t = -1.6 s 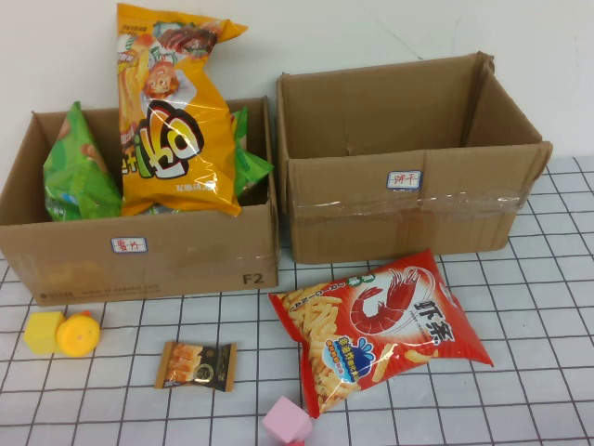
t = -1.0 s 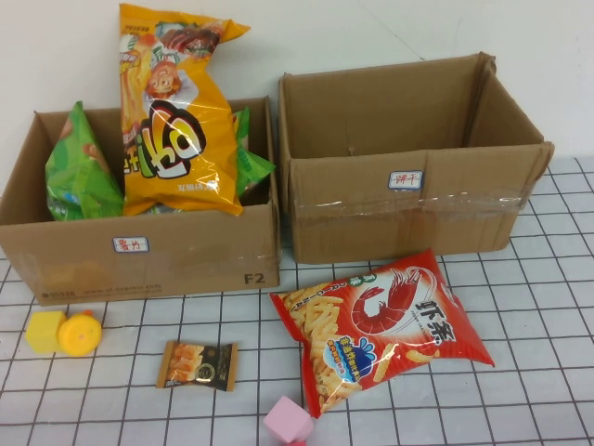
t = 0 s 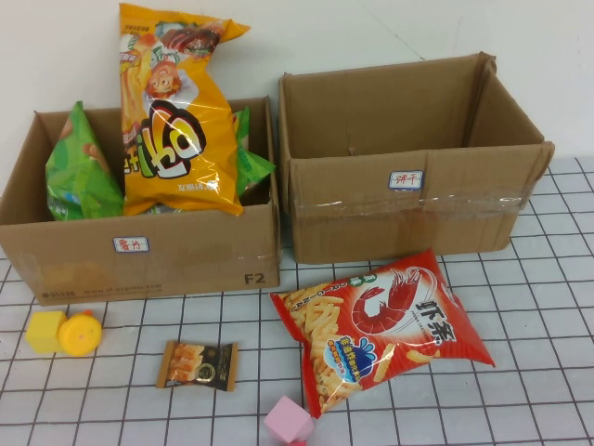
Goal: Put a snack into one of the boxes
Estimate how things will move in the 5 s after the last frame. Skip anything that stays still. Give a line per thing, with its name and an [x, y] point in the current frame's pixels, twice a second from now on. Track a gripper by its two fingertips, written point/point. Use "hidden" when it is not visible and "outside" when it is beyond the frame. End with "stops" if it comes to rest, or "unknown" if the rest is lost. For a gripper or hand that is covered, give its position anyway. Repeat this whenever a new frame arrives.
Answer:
small black and gold snack packet: [198, 365] [198, 365] [198, 365] [198, 365] [198, 365] [200, 369] [204, 380] [214, 401] [244, 359] [303, 238] hidden
robot's left gripper: outside outside outside [89, 364]/[89, 364] [186, 333]/[188, 338] [201, 312]/[210, 365] [199, 358]/[206, 408] [213, 392]/[224, 426] [235, 359]/[252, 381] [308, 169]/[333, 183] [344, 66]/[370, 70]
robot's right gripper: outside outside outside outside outside outside outside outside [591, 404]/[591, 404] [590, 402]/[590, 402] [588, 399]/[588, 399]

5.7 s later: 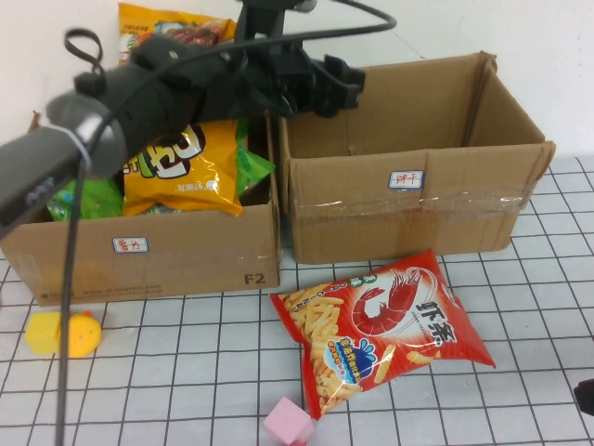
red shrimp cracker bag: [376, 328] [376, 328] [376, 328] [374, 327] [367, 326] [347, 331] [331, 339] [346, 328] [366, 289] [289, 188] [150, 96]
pink cube: [289, 421] [289, 421] [289, 421] [290, 421] [291, 421] [290, 422] [286, 429] [280, 439] stops
robot's left gripper: [328, 63]/[357, 69] [279, 67]/[279, 67] [200, 205]/[201, 206] [179, 237]/[179, 238] [181, 240]/[181, 240] [183, 243]/[183, 243] [186, 250]/[186, 251] [186, 249]/[186, 249] [134, 161]/[135, 161] outside outside
robot's right gripper: [584, 398]/[584, 398] [538, 359]/[565, 343] [494, 335]/[525, 359] [459, 340]/[479, 373] [455, 297]/[474, 327] [417, 300]/[443, 329] [412, 319]/[414, 322] [406, 283]/[406, 283] [409, 231]/[409, 231] [338, 127]/[338, 127] outside

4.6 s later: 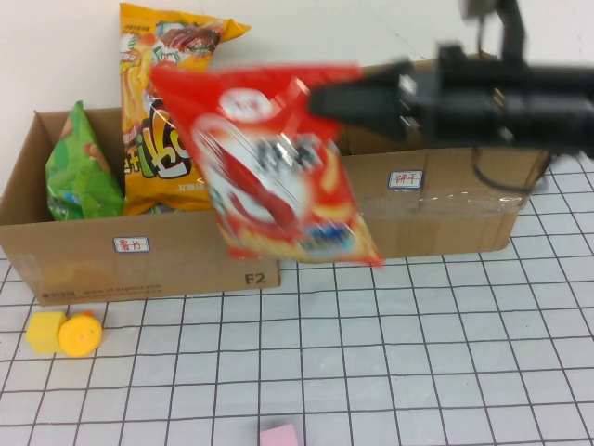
red shrimp cracker bag: [269, 165] [121, 79] [96, 94] [88, 106] [98, 106] [115, 100] [125, 114] [124, 125] stops
yellow chip bag: [175, 113] [175, 113] [181, 113] [188, 113] [193, 112] [200, 113] [208, 118] stops
green chip bag: [82, 172] [82, 172] [80, 176] [75, 180] [72, 180] [71, 176] stops
robot's right gripper: [310, 93]/[310, 93] outside [101, 16]/[101, 16] [122, 51]/[129, 51] [113, 56]/[151, 38] [115, 51]/[160, 28] [175, 51]/[215, 27] [193, 26]/[222, 5] [292, 89]/[292, 88] [367, 18]/[367, 18] [442, 85]/[442, 85]

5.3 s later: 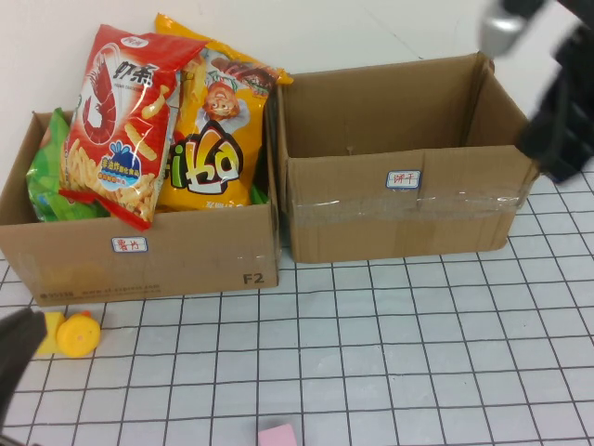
robot's left gripper: [31, 320]/[31, 320] [31, 327]/[31, 327] [57, 377]/[57, 377] [66, 401]/[66, 401] outside outside outside stops
robot's right gripper: [524, 144]/[524, 144] outside outside outside outside outside outside outside outside outside outside

